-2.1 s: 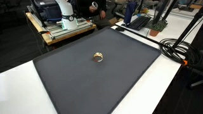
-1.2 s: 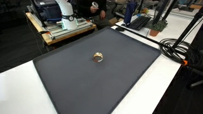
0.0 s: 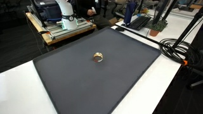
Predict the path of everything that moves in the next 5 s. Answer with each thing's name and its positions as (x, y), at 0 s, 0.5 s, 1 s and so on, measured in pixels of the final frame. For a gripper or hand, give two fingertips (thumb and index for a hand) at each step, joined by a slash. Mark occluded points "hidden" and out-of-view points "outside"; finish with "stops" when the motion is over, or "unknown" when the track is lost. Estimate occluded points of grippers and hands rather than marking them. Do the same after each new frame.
human hand on the left: (92, 11)/(95, 13) (89, 2)/(91, 4) outside outside outside outside outside outside outside outside outside
gripper: (98, 7)/(103, 5) (94, 17)/(99, 13) (95, 17)/(100, 14) (91, 34)/(95, 29) (90, 38)/(94, 33) (93, 48)/(94, 41) (97, 52)/(97, 44) (99, 58)/(99, 50) (99, 61)/(98, 53) (98, 62)/(98, 56) (98, 61)/(98, 58)

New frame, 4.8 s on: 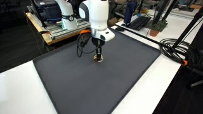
patterned tape roll: (98, 58) (98, 57) (99, 56) (97, 55) (96, 54) (96, 54) (96, 54) (96, 54) (96, 54) (97, 55) (98, 56)
gripper: (98, 61)/(98, 58) (98, 61)/(98, 58) (98, 58)/(98, 55) (96, 56)/(97, 54) (96, 55)/(96, 53) (96, 55)/(96, 53) (96, 55)/(96, 53) (96, 55)/(96, 53) (96, 55)/(96, 53) (97, 55)/(97, 53) (98, 58)/(98, 56)

